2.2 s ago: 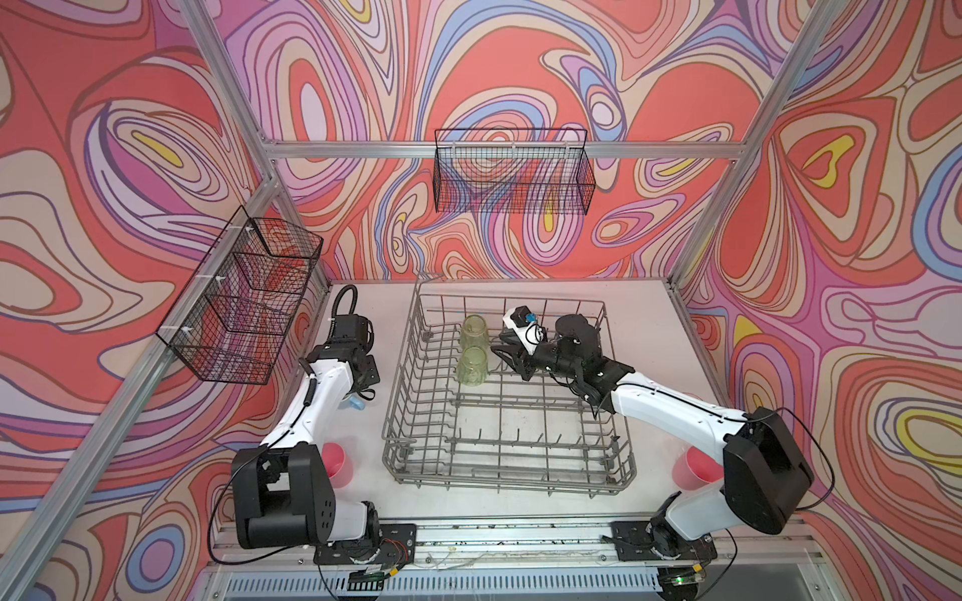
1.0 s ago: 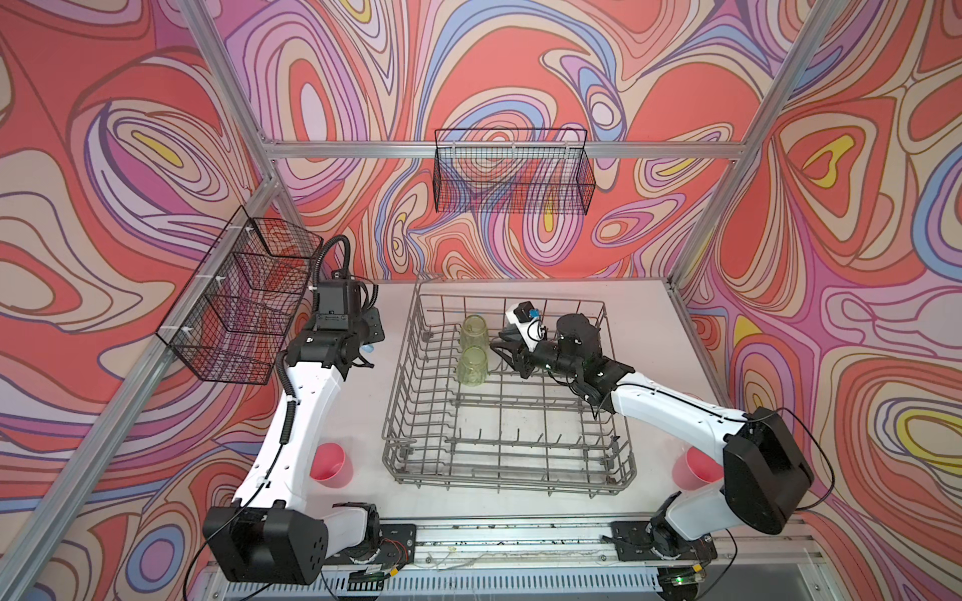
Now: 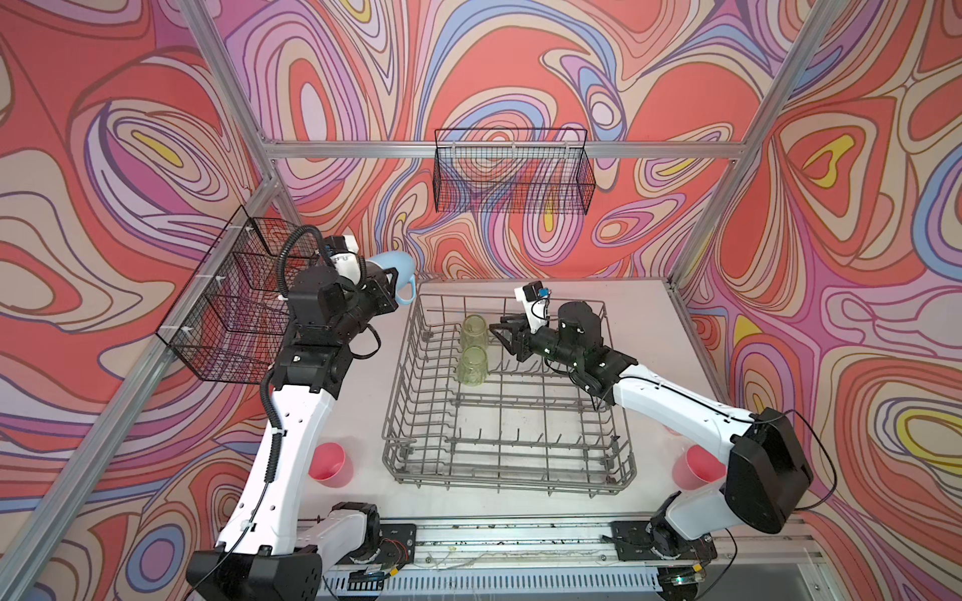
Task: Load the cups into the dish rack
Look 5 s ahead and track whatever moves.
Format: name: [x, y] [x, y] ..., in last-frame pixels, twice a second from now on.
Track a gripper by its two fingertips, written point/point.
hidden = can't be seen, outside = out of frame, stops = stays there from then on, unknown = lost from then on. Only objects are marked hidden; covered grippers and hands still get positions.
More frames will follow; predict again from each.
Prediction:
light blue mug: [392, 273] [428, 279] [460, 278] [467, 278] [469, 278] [468, 278] [468, 278] [473, 278] [479, 277] [486, 277] [504, 285]
robot's left gripper: [392, 271]/[394, 271] [427, 284]/[429, 284] [460, 291]/[462, 292] [471, 293]/[473, 294] [473, 293]/[476, 294] [472, 293]/[475, 294] [475, 292]/[477, 293] [474, 292]/[477, 293] [467, 292]/[474, 295] [454, 289]/[473, 295] [442, 300]/[467, 303]
robot's right gripper: [490, 326]/[500, 320] [487, 303]/[498, 302] [491, 286]/[502, 290] [491, 288]/[501, 292] [484, 293]/[493, 296] [479, 294]/[486, 296] [478, 295]/[483, 297] [477, 293]/[479, 294] [483, 292]/[484, 292] [496, 286]/[498, 286] [520, 285]/[521, 285]

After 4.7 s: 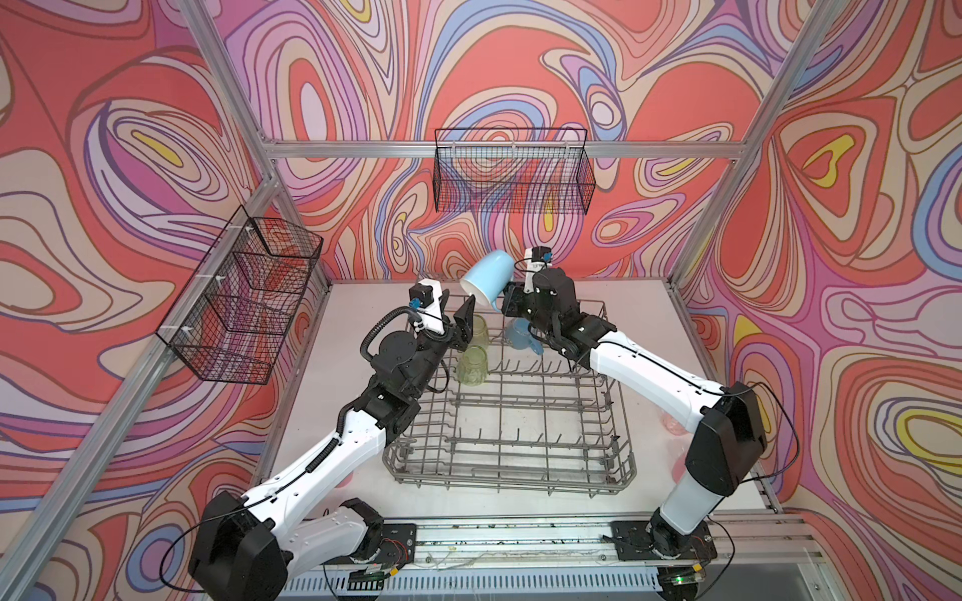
light blue mug: [489, 276] [514, 291] [531, 323] [522, 347] [519, 361] [513, 374] [510, 382] [509, 387] [508, 390] [507, 393] [505, 400]
robot's left gripper: [448, 292]/[472, 299] [438, 302]/[466, 303] [433, 310]/[470, 308] [425, 321]/[462, 316] [416, 328]/[455, 326] stops
robot's right gripper: [504, 284]/[506, 284] [535, 292]/[536, 292] [555, 317]/[556, 316] [545, 339]/[546, 338] [542, 347]/[543, 346] [533, 362]/[534, 361] [531, 368]/[532, 367] [527, 373]/[529, 371] [525, 378]/[532, 370] [526, 382]/[541, 369] [533, 391]/[551, 375]

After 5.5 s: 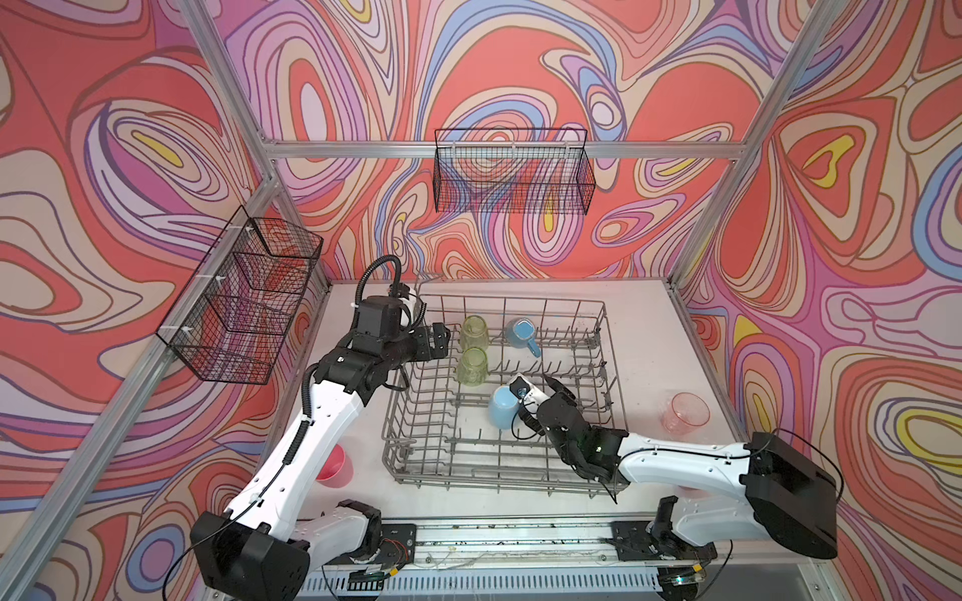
robot's left gripper: [410, 333]/[447, 331] [409, 333]/[447, 331] [408, 333]/[446, 331] [409, 333]/[447, 331] [412, 336]/[450, 338] [423, 335]/[458, 341] [430, 334]/[463, 344] stops
robot's right gripper: [523, 395]/[543, 376] [519, 392]/[543, 369] [521, 389]/[546, 365] [522, 367]/[548, 346] [588, 314]/[618, 317] [655, 341]/[678, 356] [665, 373]/[682, 388] [669, 389]/[683, 402] [667, 388]/[679, 398] [668, 398]/[672, 402] [676, 392]/[677, 392]

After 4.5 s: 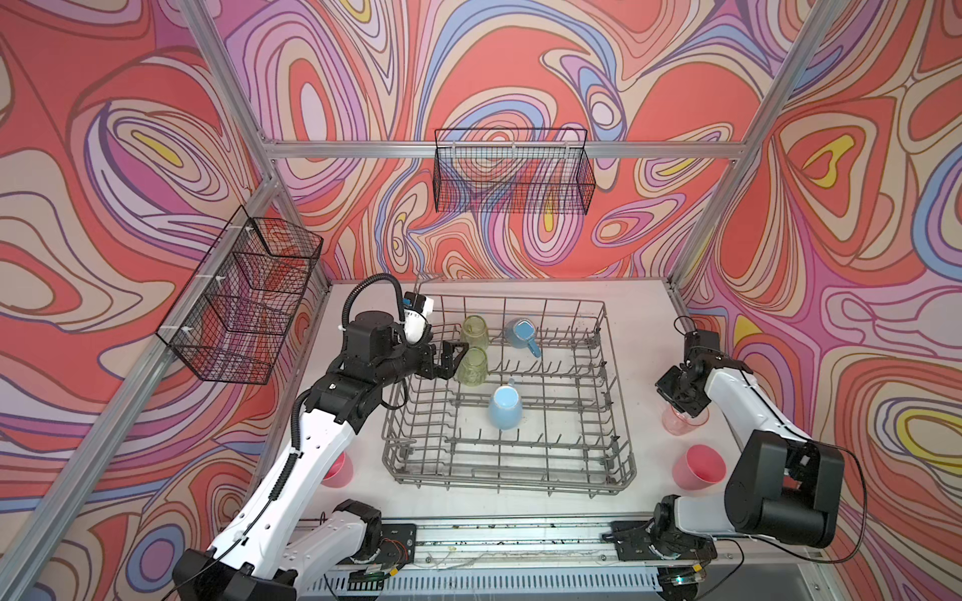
clear pink cup: [685, 413] [691, 396] [662, 358] [627, 317] [593, 278] [563, 285] [535, 291] [529, 290] [529, 281] [529, 273] [525, 271]
robot's left gripper: [433, 334]/[467, 346] [432, 334]/[466, 346] [431, 334]/[465, 345] [430, 334]/[465, 345] [432, 335]/[466, 345] [446, 330]/[476, 336] [475, 306]/[494, 307] [486, 286]/[504, 293] [494, 279]/[511, 290] [503, 267]/[514, 277] [506, 265]/[516, 275]
robot's right gripper: [668, 398]/[672, 402] [678, 389]/[678, 389] [692, 334]/[692, 334] [648, 291]/[648, 291] [587, 277]/[588, 277] [552, 291]/[552, 291] [543, 299]/[543, 299] [540, 294]/[540, 294] [539, 278]/[539, 278] [540, 268]/[540, 268] [532, 270]/[532, 270]

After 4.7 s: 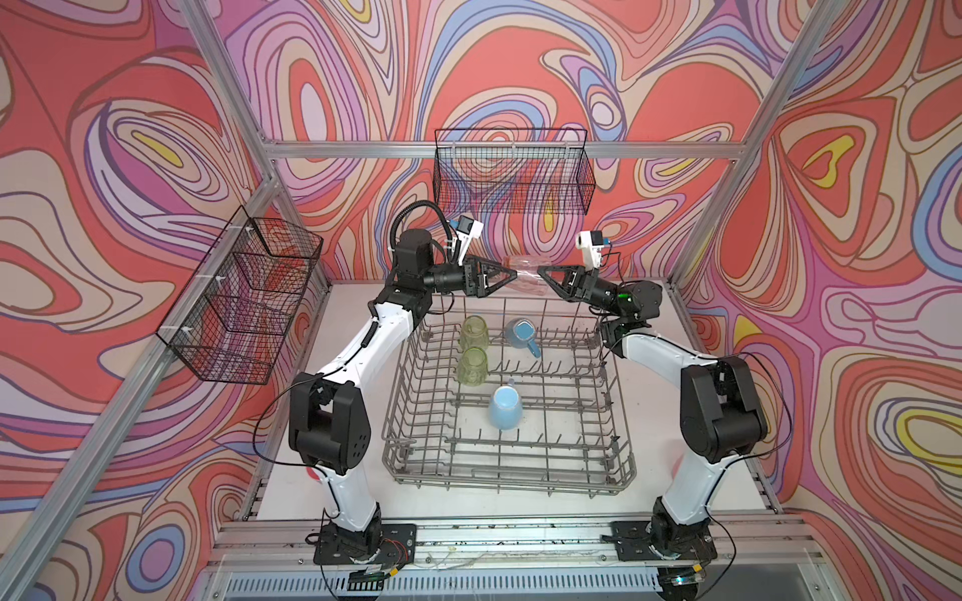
clear pink cup: [529, 272] [523, 271] [519, 270] [519, 270] [516, 273] [504, 290] [486, 320] [471, 358] [463, 402] [463, 419] [464, 428]
robot's left gripper: [504, 267]/[515, 277] [509, 267]/[518, 277] [511, 268]/[519, 277] [510, 267]/[519, 276] [507, 269]/[519, 276] [482, 281]/[501, 285] [470, 309]/[494, 316] [450, 342]/[478, 352] [449, 384]/[478, 396] [451, 397]/[481, 410] [451, 408]/[480, 422]
robot's right gripper: [539, 269]/[539, 269] [531, 269]/[530, 269] [529, 268]/[529, 268] [528, 267]/[528, 267] [527, 262]/[523, 266] [558, 253]/[558, 258] [578, 273]/[590, 279] [593, 289]/[612, 295] [595, 304]/[615, 308] stops

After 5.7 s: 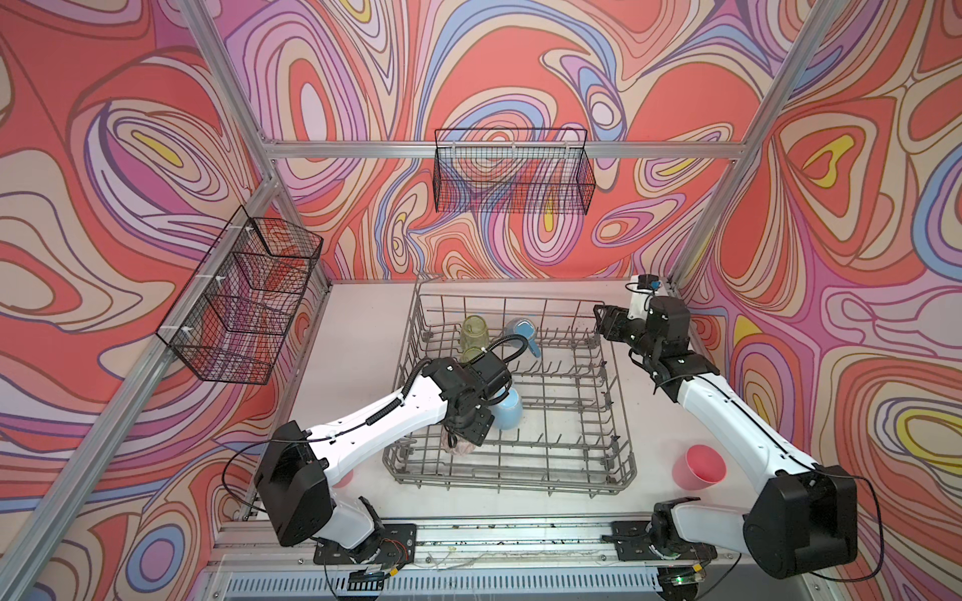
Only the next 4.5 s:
robot's left gripper: [453, 417]/[481, 431] [453, 417]/[481, 431] [454, 416]/[483, 429] [456, 409]/[486, 421] [455, 399]/[485, 411] [457, 401]/[486, 411] [457, 414]/[485, 423] [455, 417]/[483, 427] [455, 421]/[484, 431] [452, 423]/[483, 435]

